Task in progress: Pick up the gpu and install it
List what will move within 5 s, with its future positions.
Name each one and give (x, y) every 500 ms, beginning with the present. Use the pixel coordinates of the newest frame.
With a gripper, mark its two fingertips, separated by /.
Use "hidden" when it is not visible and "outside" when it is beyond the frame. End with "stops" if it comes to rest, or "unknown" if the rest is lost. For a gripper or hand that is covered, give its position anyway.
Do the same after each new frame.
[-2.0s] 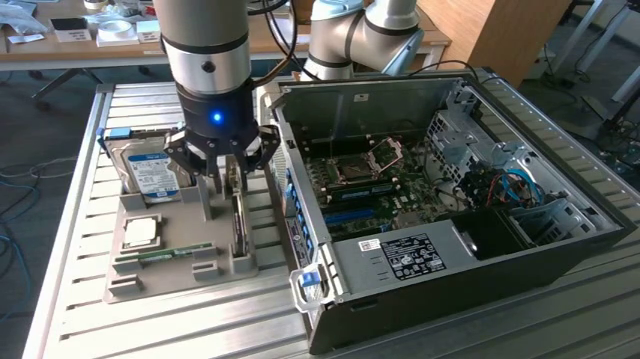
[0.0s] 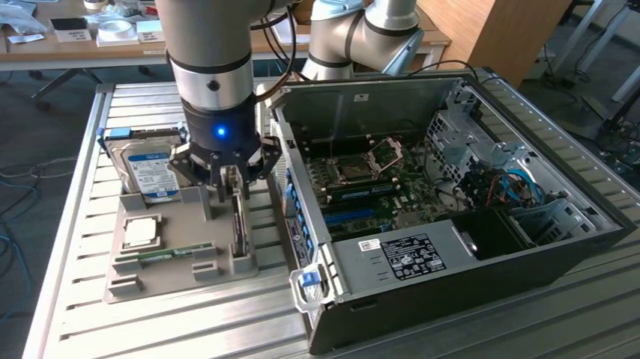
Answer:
gripper: (246, 196)/(224, 198) (247, 198)/(224, 200) (248, 200)/(225, 203) (248, 203)/(226, 206) (249, 207)/(227, 209) (249, 210)/(228, 212) stops

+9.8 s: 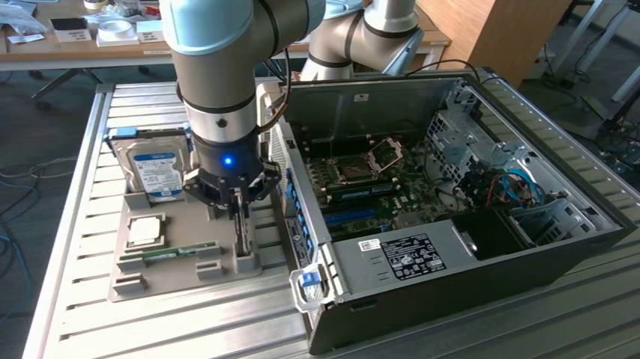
graphics card: (241, 216) (241, 216) (241, 216) (241, 216) (241, 216) (241, 216) (241, 215) (241, 213) (240, 210) (239, 204) (238, 198)
gripper: (245, 215)/(234, 216) (245, 215)/(234, 216) (245, 215)/(234, 216) (245, 214)/(234, 216) (245, 214)/(234, 216) (245, 214)/(234, 216) (245, 214)/(234, 215) (245, 211)/(234, 213) (244, 208)/(233, 209) (244, 202)/(232, 204) (243, 196)/(231, 197)

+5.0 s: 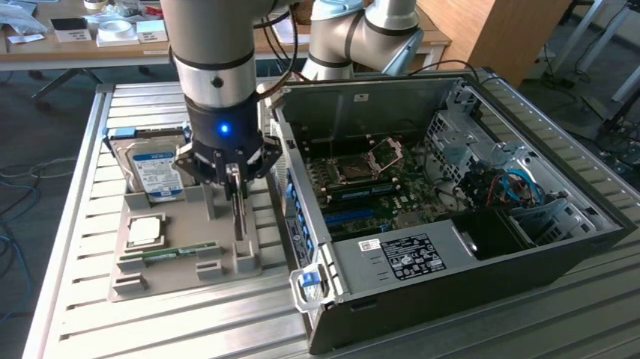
graphics card: (238, 198) (237, 188) (236, 177) (234, 164) (232, 150) (231, 138) (230, 127) (230, 123) (231, 120) stops
gripper: (243, 196)/(231, 197) (242, 187)/(230, 189) (241, 177)/(229, 178) (240, 165)/(227, 167) (239, 153)/(226, 154) (238, 141)/(224, 142) (237, 131)/(223, 132) (237, 125)/(222, 126) stops

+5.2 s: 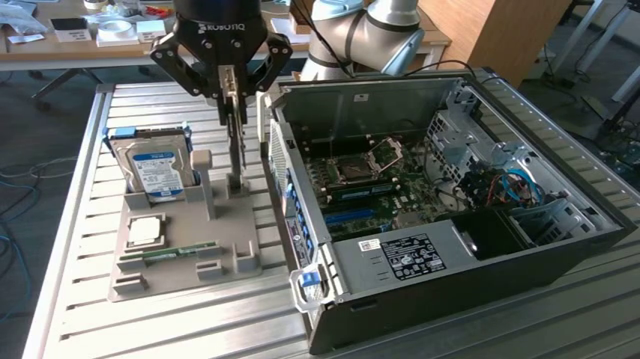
graphics card: (234, 119) (240, 117) (247, 116) (255, 116) (263, 115) (271, 115) (280, 115) (288, 115) (296, 115) (304, 115) (310, 115)
gripper: (241, 121)/(226, 123) (245, 120)/(231, 121) (251, 119)/(237, 120) (259, 119)/(244, 120) (267, 118)/(253, 119) (275, 117)/(261, 118) (283, 116)/(269, 117) (291, 116)/(277, 117) (298, 115)/(284, 116) (305, 114)/(291, 115) (311, 114)/(297, 115)

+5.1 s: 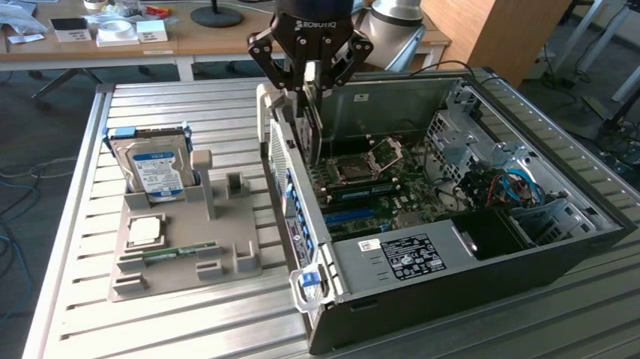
graphics card: (311, 115) (315, 115) (321, 115) (327, 115) (332, 116) (335, 116) (336, 116) (341, 116) (348, 116) (355, 116) (363, 116)
gripper: (312, 114)/(298, 115) (317, 113)/(304, 114) (323, 113)/(309, 113) (329, 112)/(316, 113) (335, 111)/(322, 112) (336, 111)/(323, 112) (337, 111)/(324, 112) (341, 111)/(329, 112) (347, 110)/(334, 111) (355, 110)/(342, 110) (363, 109)/(350, 110)

